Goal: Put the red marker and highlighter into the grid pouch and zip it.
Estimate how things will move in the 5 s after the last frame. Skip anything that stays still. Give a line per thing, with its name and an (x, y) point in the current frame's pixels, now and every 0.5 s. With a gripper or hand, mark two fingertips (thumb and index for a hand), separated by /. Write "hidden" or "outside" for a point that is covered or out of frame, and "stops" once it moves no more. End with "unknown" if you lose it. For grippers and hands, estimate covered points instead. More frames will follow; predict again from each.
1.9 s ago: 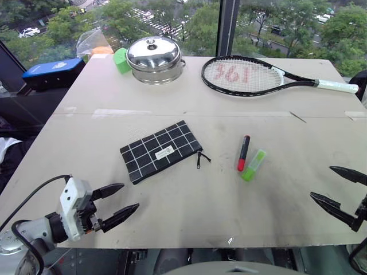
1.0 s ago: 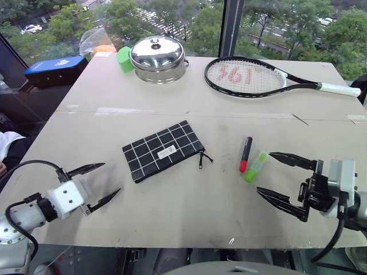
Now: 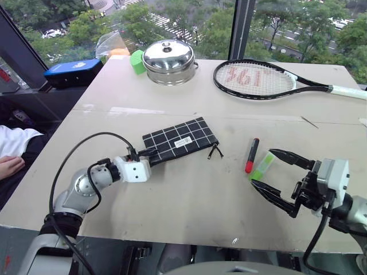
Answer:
black grid pouch: (180, 140) (190, 140) (196, 139) (200, 137) (208, 133) (220, 130) (226, 130) (225, 129) (223, 130) (217, 128) (214, 126)
green highlighter: (262, 167) (257, 168) (254, 168) stops
left gripper: (158, 151)/(160, 157) (168, 152)/(169, 156) (174, 154)/(175, 156) (178, 151)/(180, 154) (188, 144)/(190, 146) (199, 140)/(200, 143) (204, 138)/(205, 141) (201, 136)/(203, 139) (201, 138)/(202, 141) (198, 138)/(199, 141) (193, 135)/(194, 138)
right gripper: (269, 150)/(251, 180) (249, 148)/(232, 166) (236, 146)/(224, 154) (229, 143)/(224, 147) (218, 143)/(216, 145) (208, 143)/(205, 147) (213, 143)/(205, 153) (230, 132)/(223, 141) (219, 129)/(215, 136) (211, 124)/(208, 137) (228, 132)/(222, 146)
human hand: (18, 156)/(25, 163) (8, 162)/(14, 168) (2, 167)/(7, 173) (2, 167)/(6, 174) (1, 168)/(5, 174) (1, 168)/(5, 174) (2, 168)/(6, 174) (2, 167)/(7, 173) outside outside (0, 171)/(3, 176)

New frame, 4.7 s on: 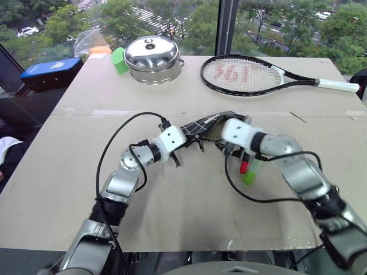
black grid pouch: (216, 128) (213, 125) (210, 123) (211, 123) (214, 124) (220, 125) (219, 126) (218, 126) (220, 127) (224, 129) (226, 129)
red-capped marker: (246, 155) (246, 155) (247, 155) (250, 147) (240, 124) hidden hidden hidden hidden hidden hidden
green highlighter: (253, 168) (254, 167) (258, 167) (273, 169) (274, 169) (279, 171) (269, 158) (258, 144) (244, 134) (228, 128) hidden
left gripper: (194, 136)/(196, 139) (192, 135)/(194, 138) (191, 134)/(192, 137) (192, 134)/(193, 137) (195, 136)/(196, 139) (200, 137)/(201, 140) (198, 136)/(199, 139) (196, 135)/(197, 138) (197, 136)/(198, 138) (202, 137)/(204, 140) (201, 133)/(202, 137)
right gripper: (218, 126)/(214, 143) (234, 136)/(227, 148) (248, 145)/(239, 153) (246, 142)/(242, 145) (227, 121)/(225, 125) (211, 125)/(206, 137) (230, 129)/(226, 138) (248, 132)/(245, 140) (249, 132)/(246, 139) (234, 120)/(226, 138) (226, 122)/(220, 137)

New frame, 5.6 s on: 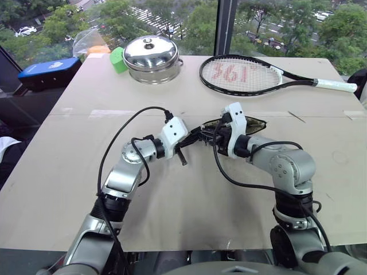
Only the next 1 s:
left gripper: (200, 129)/(201, 133) (201, 135)/(202, 139) (201, 138)/(202, 142)
right gripper: (202, 130)/(200, 133) (248, 140)/(246, 143) (280, 147)/(278, 150)

